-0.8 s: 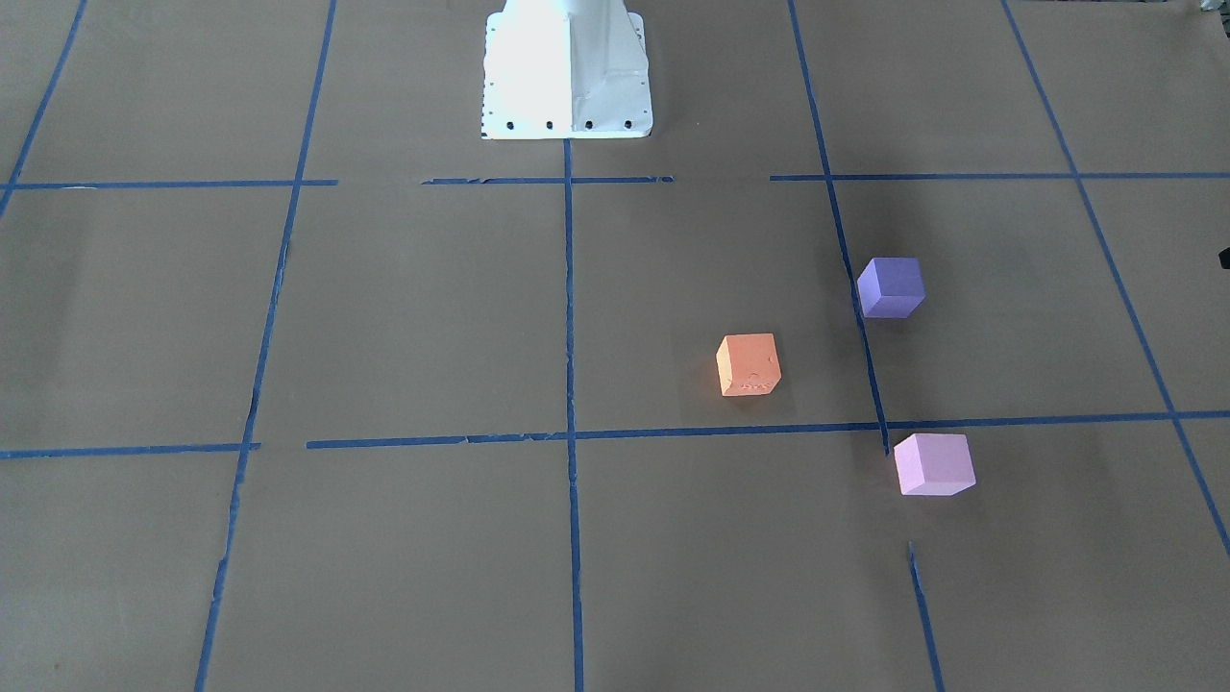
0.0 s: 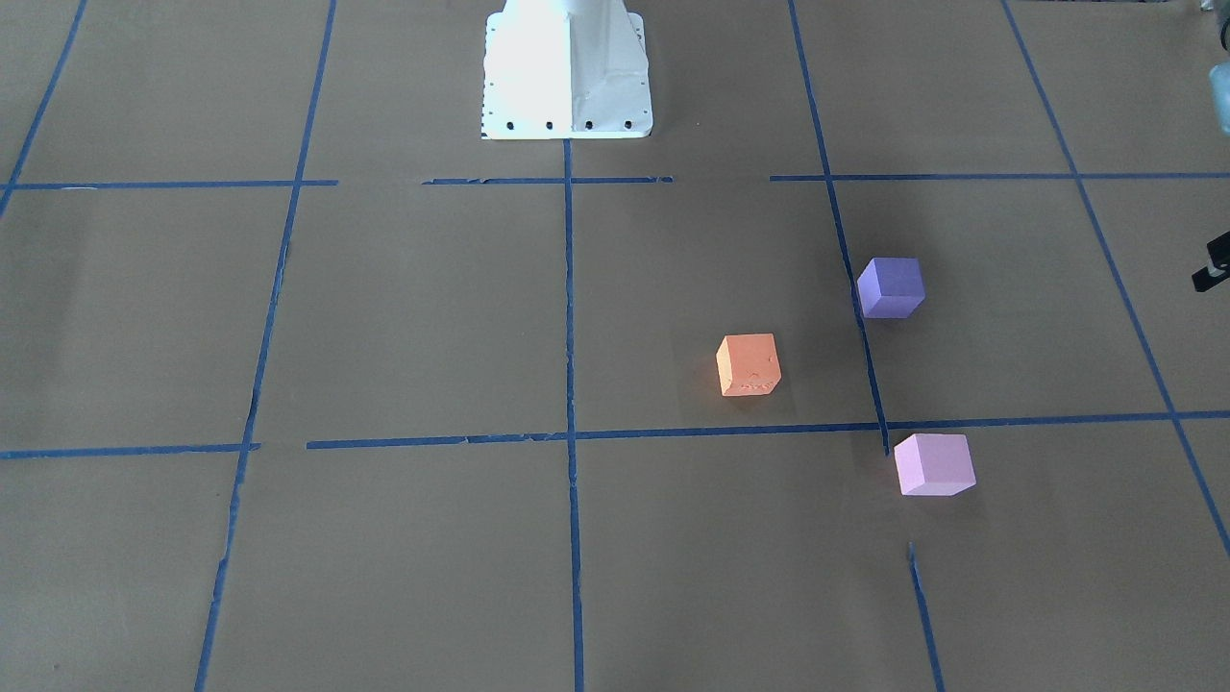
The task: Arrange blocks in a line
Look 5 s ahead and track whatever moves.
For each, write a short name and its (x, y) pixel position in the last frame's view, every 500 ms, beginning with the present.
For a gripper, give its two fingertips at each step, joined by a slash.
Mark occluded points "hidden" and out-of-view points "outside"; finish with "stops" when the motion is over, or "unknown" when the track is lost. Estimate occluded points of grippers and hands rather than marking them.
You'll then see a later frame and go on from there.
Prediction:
orange block: (748, 365) (748, 365) (748, 365) (748, 365) (756, 365) (780, 363) (805, 361) (841, 361) (912, 367) (936, 369) (927, 369)
robot's left gripper: outside/(1192, 287) (1026, 356)/(953, 344) (869, 357)/(800, 339) (800, 352)/(734, 347) (786, 359)/(720, 363) (775, 358)/(712, 362) (767, 361)/(723, 361) (874, 355)/(834, 354) (960, 358)/(919, 360) (943, 359)/(903, 360) (933, 361)/(893, 361)

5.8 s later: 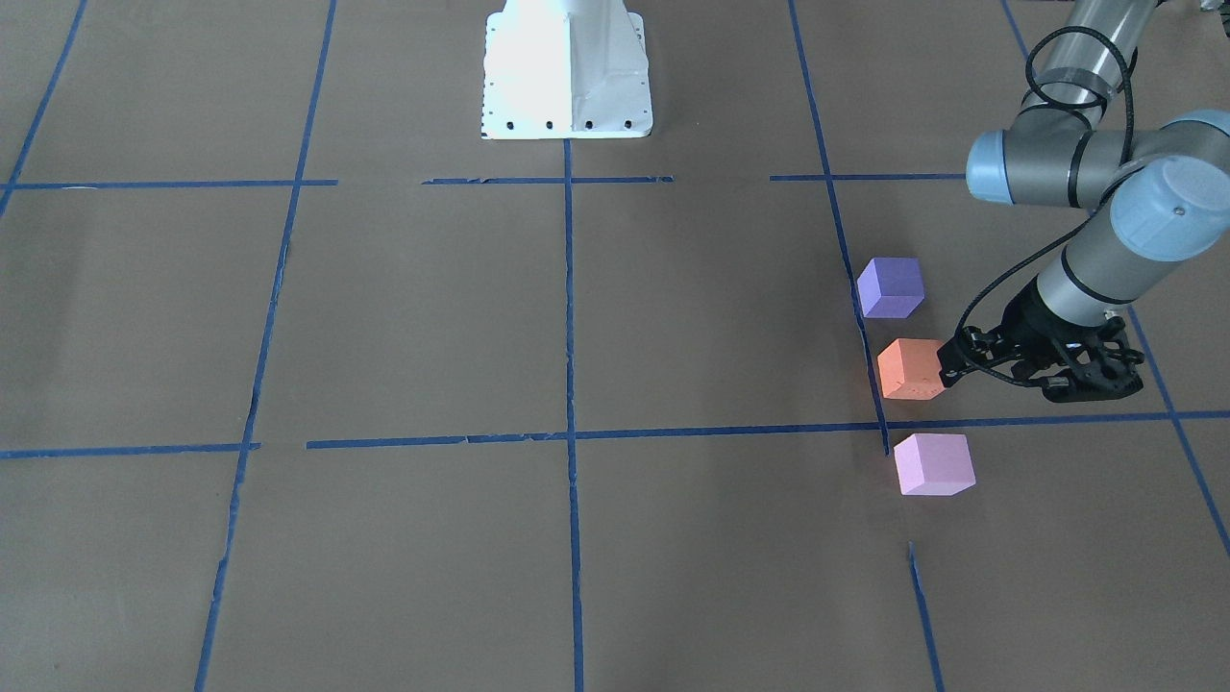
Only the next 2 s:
robot's left gripper: (1008, 377)/(942, 380) (1021, 377)/(954, 380) (1008, 377)/(941, 376) (1089, 347)/(1021, 340) outside/(1213, 302)

